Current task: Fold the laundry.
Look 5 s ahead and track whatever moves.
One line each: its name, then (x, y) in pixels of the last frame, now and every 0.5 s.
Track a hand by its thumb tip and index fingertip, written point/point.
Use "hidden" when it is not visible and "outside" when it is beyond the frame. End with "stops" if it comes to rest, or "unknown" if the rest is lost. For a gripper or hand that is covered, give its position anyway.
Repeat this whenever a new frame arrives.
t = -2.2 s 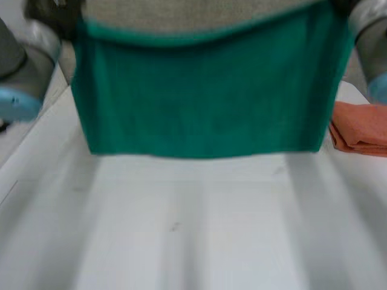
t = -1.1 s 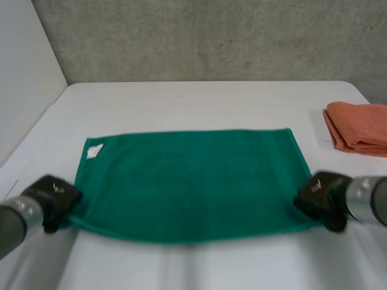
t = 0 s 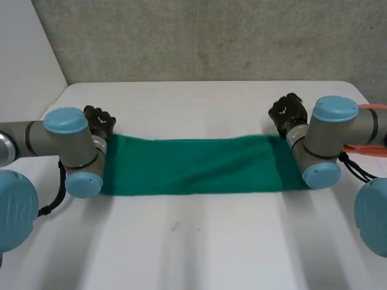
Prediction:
green towel: (203, 166) (203, 166) (204, 166) (206, 167) (206, 167) (206, 167) (206, 167) (233, 172) (245, 176) (217, 179) (201, 181)
left black robot hand: (109, 138)/(114, 120) (102, 157)/(111, 121) (99, 180)/(111, 129) (97, 179)/(108, 128) (96, 179)/(107, 128) (96, 179)/(107, 128) (96, 179)/(107, 129) (96, 179)/(107, 128) (91, 173)/(102, 120) (89, 166)/(98, 110) (99, 166)/(109, 111)
right black robot hand: (282, 134)/(271, 112) (300, 151)/(287, 118) (320, 189)/(307, 159) (344, 186)/(333, 161) (337, 192)/(324, 158) (338, 176)/(326, 141) (328, 184)/(318, 159) (360, 185)/(354, 165) (319, 152)/(304, 130) (209, 167)/(176, 135) (188, 196)/(153, 160)

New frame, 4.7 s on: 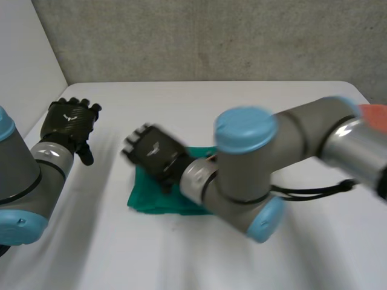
green towel: (201, 181) (201, 181) (201, 181) (202, 180) (203, 179) (177, 182) stops
left black robot hand: (89, 163)/(98, 108) (105, 169)/(117, 113) (121, 174)/(135, 119) (134, 179)/(149, 123) (130, 178)/(145, 121) (106, 155)/(109, 95) (150, 194)/(160, 141) (141, 207)/(152, 155) (167, 152)/(194, 89) (171, 152)/(197, 88) (172, 152)/(198, 88)
right black robot hand: (166, 190)/(125, 153) (203, 200)/(172, 164) (241, 211)/(218, 174) (271, 212)/(255, 177) (268, 178)/(254, 152) (163, 202)/(131, 158) (192, 196)/(175, 147) (201, 208)/(184, 162) (243, 187)/(225, 133) (206, 207)/(186, 156) (185, 218)/(164, 169)

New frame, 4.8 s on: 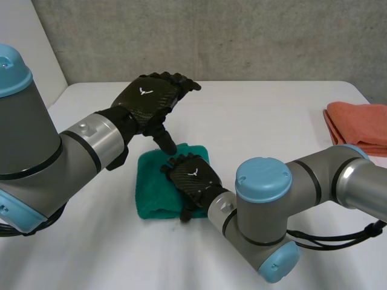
green towel: (177, 182) (177, 181) (177, 177) (178, 173) (178, 173) (178, 173) (180, 172) stops
left black robot hand: (173, 152)/(199, 88) (171, 153)/(197, 88) (170, 154)/(196, 90) (169, 156)/(195, 92) (169, 157)/(193, 93) (169, 158)/(193, 94) (169, 158)/(193, 94) (168, 159)/(192, 96) stops
right black robot hand: (184, 219)/(163, 170) (186, 217)/(165, 169) (188, 206)/(168, 165) (191, 195)/(172, 162) (194, 207)/(171, 166) (194, 209)/(171, 169) (192, 204)/(172, 167) (189, 184)/(172, 156) (201, 195)/(180, 165) (201, 197)/(179, 166) (201, 200)/(178, 167)

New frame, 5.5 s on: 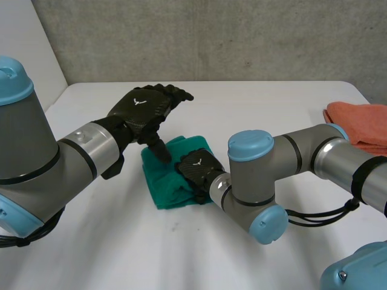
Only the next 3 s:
green towel: (183, 172) (183, 172) (196, 174) (235, 166) (286, 146) (331, 130) (366, 118)
left black robot hand: (168, 161)/(192, 98) (168, 161)/(192, 98) (168, 161)/(192, 98) (169, 162)/(192, 100) (169, 164)/(191, 102) (167, 167)/(189, 105) (166, 169)/(187, 108)
right black robot hand: (201, 202)/(177, 168) (198, 196)/(176, 165) (207, 180)/(188, 157) (244, 159)/(225, 138) (297, 140)/(279, 120) (347, 128)/(334, 104) (386, 118)/(379, 92)

